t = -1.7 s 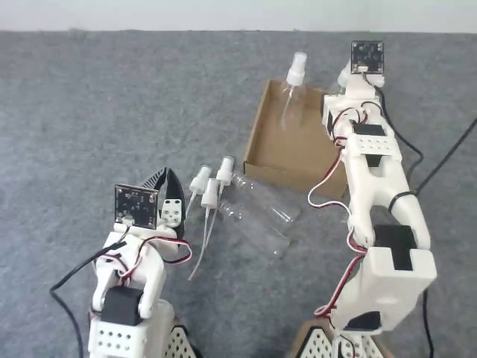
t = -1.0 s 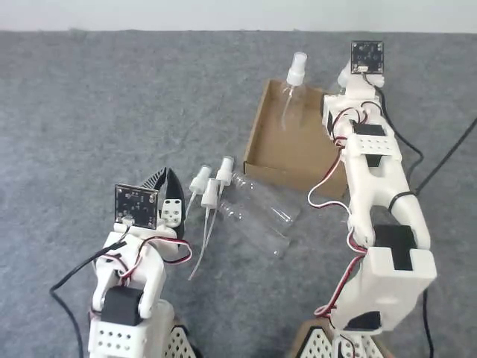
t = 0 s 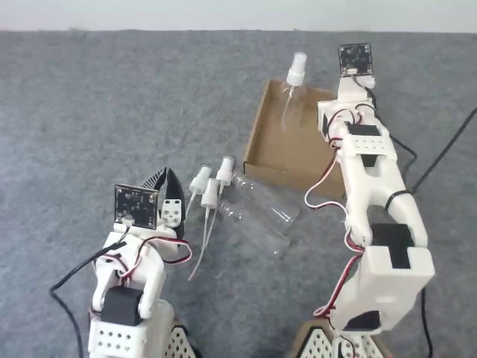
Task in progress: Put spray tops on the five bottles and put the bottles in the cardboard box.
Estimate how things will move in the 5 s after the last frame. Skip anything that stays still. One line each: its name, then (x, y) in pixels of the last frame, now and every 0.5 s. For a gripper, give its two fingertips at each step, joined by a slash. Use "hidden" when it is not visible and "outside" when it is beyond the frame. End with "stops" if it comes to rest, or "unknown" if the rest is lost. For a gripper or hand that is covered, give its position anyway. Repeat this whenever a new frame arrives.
clear plastic bottle: (266, 199) (266, 199) (266, 199) (266, 199) hidden hidden hidden hidden (285, 207) (341, 206) (397, 204)
clear plastic bottle: (255, 229) (255, 229) (255, 229) (255, 229) (255, 229) (255, 229) (252, 233) (246, 239) stops
right gripper: (326, 108)/(362, 107) (332, 98)/(369, 97) (338, 87)/(375, 87) (327, 100)/(362, 97) (291, 148)/(321, 137) (254, 197)/(280, 178) (248, 211)/(270, 192) (252, 213)/(270, 197) (277, 211)/(295, 198) (332, 210)/(352, 200) (388, 208)/(408, 202)

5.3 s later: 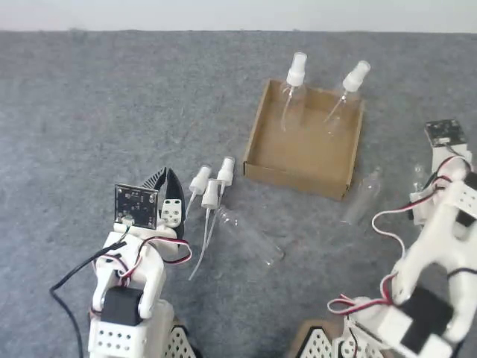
clear plastic bottle: (431, 204) (431, 212) (432, 213) (432, 213) (432, 213) (432, 213) (432, 213) (432, 213) hidden hidden hidden
left gripper: (165, 167)/(169, 168) (165, 167)/(169, 168) (165, 162)/(170, 163) (168, 161)/(188, 165) (180, 172)/(203, 177) (183, 174)/(202, 177) (173, 160)/(186, 164) (167, 159)/(179, 162) (166, 169)/(178, 172) (165, 175)/(177, 177) (166, 175)/(178, 177)
right gripper: (421, 207)/(442, 203) (420, 212)/(441, 206) (420, 213)/(440, 207) (420, 213)/(440, 207) (420, 213)/(440, 207) (420, 213)/(441, 207) (421, 214)/(442, 208) (421, 213)/(442, 208) (418, 202)/(439, 201) (412, 194)/(433, 196) (412, 181)/(433, 185)

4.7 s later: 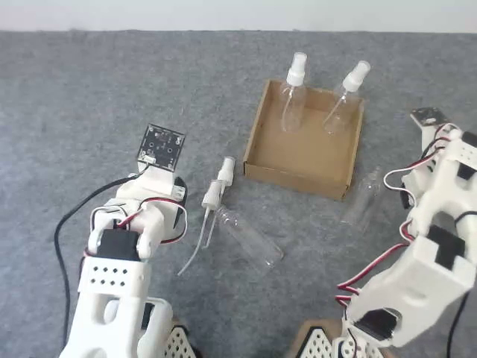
clear plastic bottle: hidden hidden hidden (280, 183) (257, 192) (226, 203) (213, 206) (215, 207) stops
white spray top with tube: hidden hidden hidden hidden hidden (130, 128) (124, 105) (139, 101) (149, 102) (150, 108) (162, 123)
left gripper: (165, 175)/(177, 177) (167, 176)/(179, 178) (168, 177)/(180, 179) (167, 177)/(179, 179) (150, 150)/(163, 151) (115, 98)/(134, 96) (98, 71)/(121, 67) (108, 63)/(131, 58) (119, 62)/(142, 57) (120, 67)/(144, 61) (136, 84)/(159, 80)
right gripper: (410, 192)/(431, 196) (413, 173)/(434, 177) (416, 154)/(438, 159) (310, 180)/(335, 169) (244, 200)/(270, 180) (203, 203)/(233, 179) (184, 203)/(214, 177) (185, 204)/(213, 176) (187, 204)/(214, 175) stops

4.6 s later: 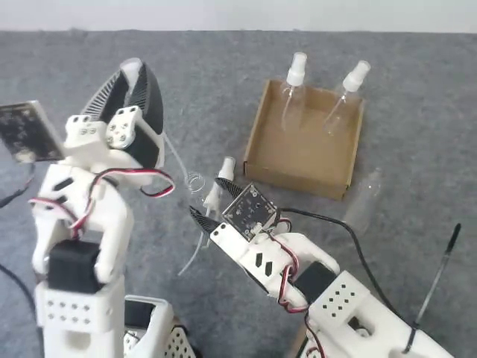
clear plastic bottle: (218, 208) (218, 209) (218, 209) (218, 210) (217, 211) (219, 213) (222, 215) (224, 214) (230, 192) (239, 164) (237, 159)
white spray top with tube: (150, 109) (165, 127) (180, 144) (195, 162) (198, 175) (202, 183) (205, 187) (207, 187) (214, 164) (225, 133) (222, 129)
left gripper: (120, 69)/(144, 62) (141, 88)/(163, 85) (161, 107)/(183, 107) (182, 127)/(202, 130) (156, 117)/(183, 119) (151, 119)/(179, 122) (159, 129)/(185, 133) (156, 129)/(184, 133) (154, 135)/(190, 141) (173, 161)/(217, 176) (185, 165)/(232, 190)
right gripper: (189, 206)/(215, 177) (189, 207)/(216, 178) (189, 207)/(216, 179) (189, 208)/(216, 180) (189, 205)/(216, 179) (190, 207)/(217, 180) (191, 210)/(218, 184) (194, 210)/(221, 183) (202, 185)/(233, 162) (209, 155)/(246, 134) (207, 153)/(245, 132)

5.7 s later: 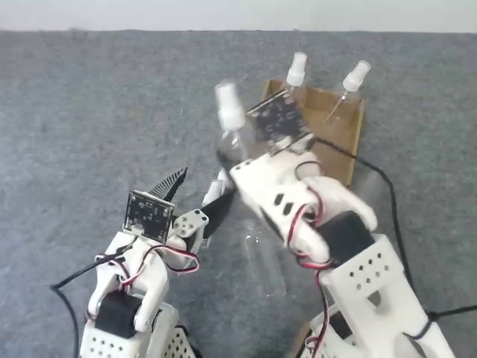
clear plastic bottle: (247, 158) (285, 113) (281, 124) (277, 131) stops
white spray top with tube: (236, 128) (281, 84) (277, 95) (274, 105) (274, 108) (274, 109) (275, 109) (278, 110) (282, 112) stops
left gripper: (187, 167)/(236, 189) (189, 169)/(193, 171) stops
right gripper: (218, 151)/(256, 131) (259, 98)/(300, 92) (258, 108)/(294, 102) (257, 117)/(290, 111) (256, 121)/(289, 114) (256, 122)/(290, 114) (258, 121)/(294, 113) (261, 121)/(302, 113) (263, 122)/(308, 115) (264, 122)/(312, 117) (264, 122)/(315, 119)

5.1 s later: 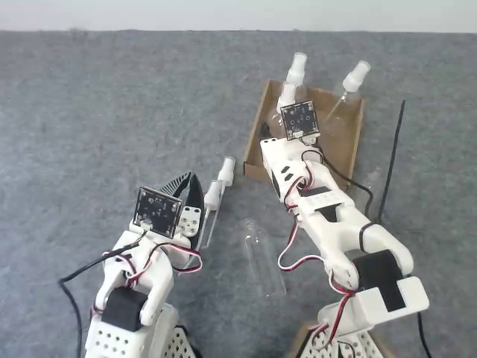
clear plastic bottle: (263, 259) (263, 259) (263, 259) (263, 259) (263, 259) (263, 259) (263, 259) (263, 259) (264, 258) (282, 246) hidden
right gripper: (264, 122)/(315, 119) (264, 122)/(317, 121) (267, 105)/(325, 103) (279, 122)/(338, 116) (309, 180)/(364, 172) (346, 224)/(396, 223) (340, 227)/(387, 225) (251, 245)/(288, 220) (250, 253)/(277, 237) (266, 241)/(289, 230) (327, 219)/(351, 214)

